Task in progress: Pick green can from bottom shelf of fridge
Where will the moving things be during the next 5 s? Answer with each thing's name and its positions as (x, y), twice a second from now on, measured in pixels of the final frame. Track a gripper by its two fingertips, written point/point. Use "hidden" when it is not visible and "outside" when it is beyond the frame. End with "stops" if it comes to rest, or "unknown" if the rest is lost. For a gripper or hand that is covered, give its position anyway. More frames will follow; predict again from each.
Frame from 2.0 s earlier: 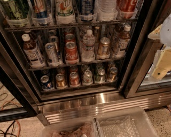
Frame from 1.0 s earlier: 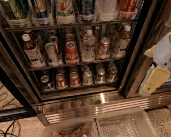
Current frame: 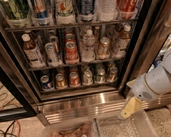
robot gripper with yellow fingers: (121, 118)/(127, 84) (111, 123)/(121, 93) (102, 127)/(115, 103) (96, 129)/(111, 108) (96, 124)/(112, 105) (96, 117)/(114, 101) (98, 106)/(118, 95) (95, 115)/(120, 104) (94, 115)/(118, 104) (88, 113)/(109, 104) (83, 110)/(105, 102)

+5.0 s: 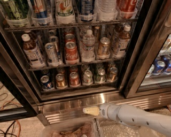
robot gripper with yellow fingers: (83, 110)/(105, 102) (82, 106)/(108, 98) (83, 104)/(108, 97) (83, 100)/(109, 96) (83, 98)/(109, 95) (84, 96)/(111, 92) (87, 94)/(113, 90) (86, 94)/(112, 90) (84, 93)/(110, 88) (83, 91)/(107, 85) (84, 88)/(104, 82)

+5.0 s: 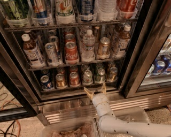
green can: (100, 76) (100, 76) (100, 76) (100, 76) (100, 76) (100, 75) (99, 75) (99, 75) (100, 74) (101, 77) (103, 80)
robot gripper with yellow fingers: (84, 88)/(104, 82) (87, 85)/(105, 81) (90, 83)/(107, 79) (92, 81)/(108, 77) (93, 78)/(106, 75) (93, 77)/(106, 74) (94, 77)/(105, 74) (94, 76)/(105, 74) (94, 75)/(106, 73) (95, 79)/(108, 75) (96, 82)/(110, 78)

